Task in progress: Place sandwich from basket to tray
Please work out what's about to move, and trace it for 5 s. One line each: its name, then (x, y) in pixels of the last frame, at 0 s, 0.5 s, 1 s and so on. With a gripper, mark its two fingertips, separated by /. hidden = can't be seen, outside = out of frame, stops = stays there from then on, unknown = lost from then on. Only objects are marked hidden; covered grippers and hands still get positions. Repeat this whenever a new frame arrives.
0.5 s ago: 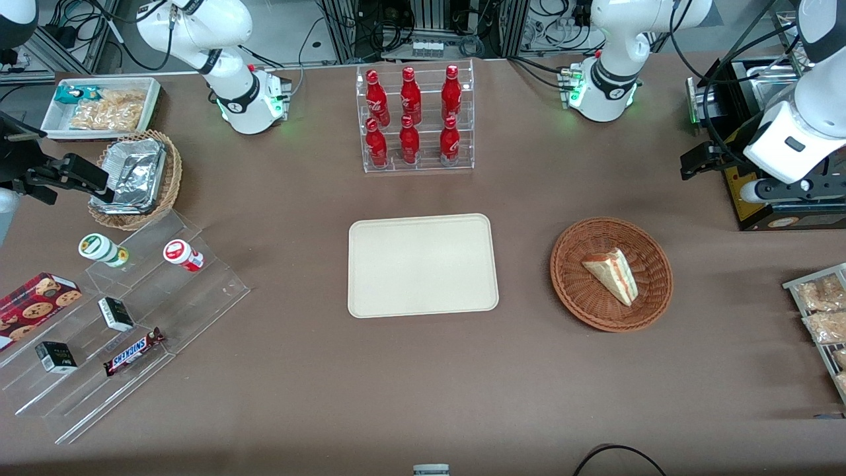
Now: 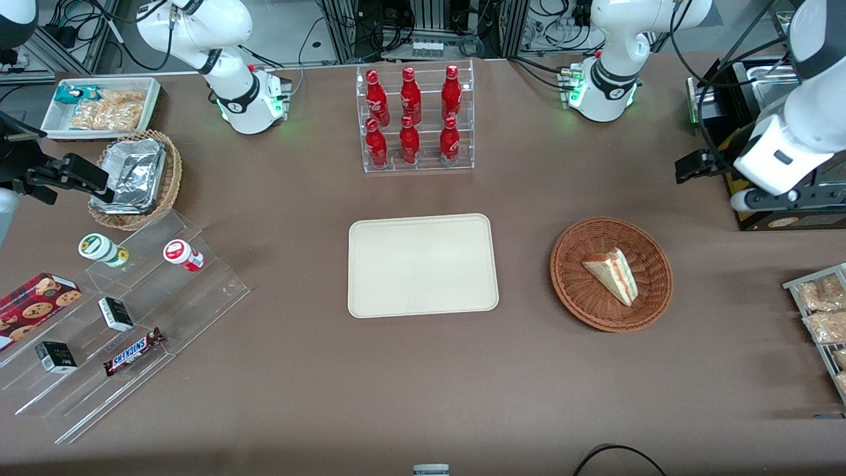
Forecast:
triangular sandwich: (612, 275) (612, 275) (612, 275) (612, 275) (612, 275) (612, 275) (612, 275) (611, 275) (600, 278) (570, 279) (522, 280)
right gripper: (678, 180)/(677, 165) (655, 211)/(653, 199) (632, 241)/(629, 232) (618, 260)/(613, 250) (616, 277)/(610, 268) (611, 282)/(605, 272) (608, 282)/(603, 271) (609, 281)/(605, 271) (595, 276)/(599, 266) (562, 275)/(573, 267) (513, 279)/(528, 276)

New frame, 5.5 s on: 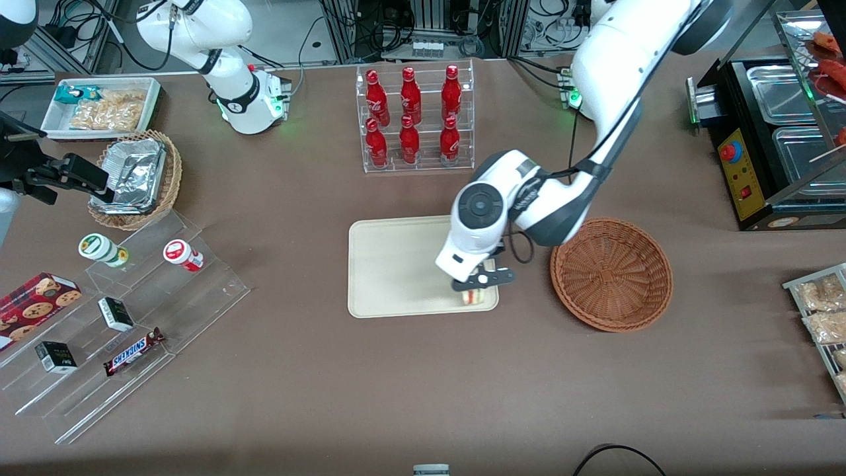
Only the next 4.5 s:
triangular sandwich: (471, 276) (430, 269) (418, 267) stops
right gripper: (463, 280)/(480, 280) (422, 274)/(439, 274) (410, 272)/(427, 272) (409, 272)/(428, 272) (433, 272)/(453, 272) (472, 272)/(492, 272) (512, 271)/(532, 271) (560, 250)/(572, 246) (608, 229)/(612, 221) (648, 212)/(645, 200)

